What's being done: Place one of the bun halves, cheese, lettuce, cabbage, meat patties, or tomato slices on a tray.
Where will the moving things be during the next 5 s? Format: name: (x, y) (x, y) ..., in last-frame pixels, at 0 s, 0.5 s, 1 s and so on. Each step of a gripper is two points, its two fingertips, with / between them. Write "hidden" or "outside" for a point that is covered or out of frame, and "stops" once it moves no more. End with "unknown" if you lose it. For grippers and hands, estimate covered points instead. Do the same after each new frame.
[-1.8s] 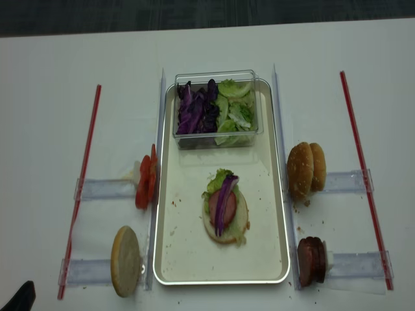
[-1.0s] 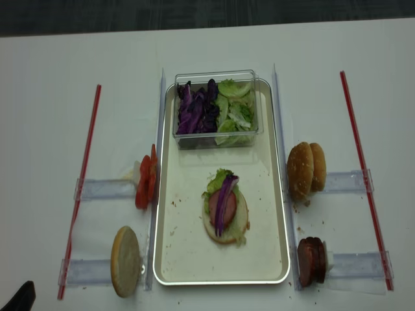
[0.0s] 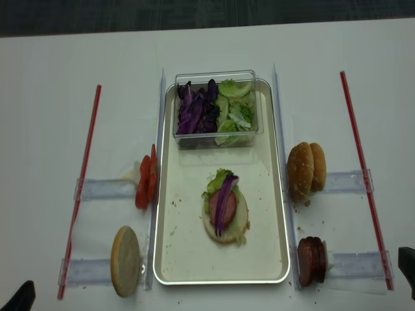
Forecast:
right gripper: (401, 254)/(414, 266) (396, 226)/(414, 239) (389, 183)/(414, 196) (378, 156)/(412, 169) (364, 150)/(404, 161) (335, 148)/(377, 157) (295, 153)/(335, 156) (285, 154)/(323, 159) (281, 154)/(318, 159) (277, 153)/(313, 159) (274, 155)/(311, 161)

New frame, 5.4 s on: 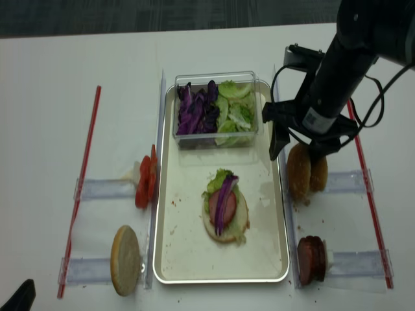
sesame top bun half: (299, 172) (298, 172) (298, 172) (297, 172) (297, 172) (297, 172) (297, 172) (297, 170) (295, 167) (288, 163) (274, 157)
golden top bun half: (317, 168) (317, 168) (318, 167) (317, 167) (316, 167) (316, 167) (316, 167) (316, 168) (313, 168) (305, 168) (297, 168)
right gripper: (272, 159)/(311, 165) (274, 164)/(310, 167) (276, 169)/(310, 170) (285, 170)/(308, 171) (288, 171)/(307, 171) (289, 172)/(307, 172) (289, 172)/(307, 172) (289, 170)/(307, 170) (286, 166)/(304, 167) (280, 161)/(297, 163) (266, 157)/(283, 160)

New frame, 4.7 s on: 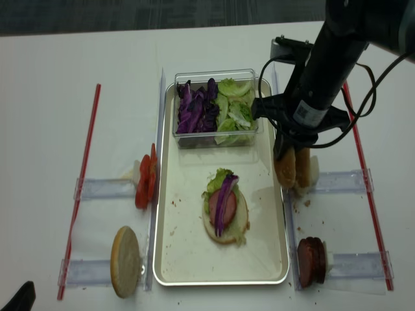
sesame top bun half: (285, 161) (263, 157) (233, 165) (217, 175) (218, 181) (219, 188) (220, 194) (220, 199) (221, 201) (224, 202) (224, 203)
right gripper: (277, 159)/(294, 161) (256, 157)/(271, 161) (228, 162)/(240, 167) (213, 169)/(226, 176) (214, 174)/(227, 182) (215, 180)/(227, 188) (217, 187)/(229, 194) (218, 193)/(229, 200) (216, 192)/(231, 202) (216, 189)/(233, 205) (219, 188)/(235, 205)

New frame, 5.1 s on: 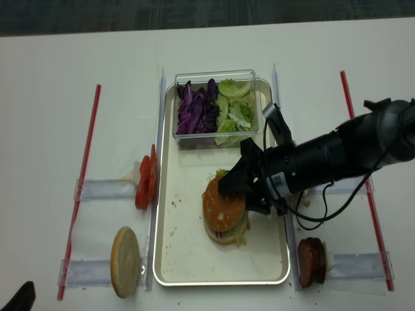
right gripper: (219, 188)/(235, 205) (224, 187)/(239, 205) (224, 187)/(240, 205) (225, 188)/(240, 205) (226, 188)/(241, 205) (227, 184)/(242, 202) (232, 184)/(246, 200) (234, 180)/(249, 194) (238, 173)/(254, 187) (253, 150)/(273, 159) (291, 126)/(317, 129)

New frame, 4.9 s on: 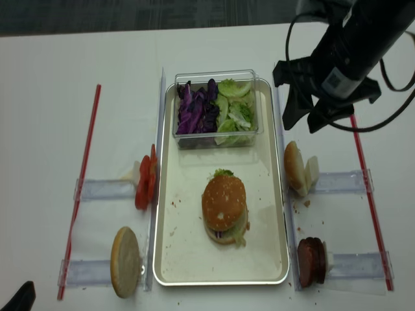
right gripper: (286, 128)/(311, 131) (319, 118)/(345, 121) (352, 108)/(380, 111) (385, 98)/(414, 101) (384, 96)/(414, 101) (395, 117)/(414, 123) (414, 139)/(414, 145) outside outside outside outside

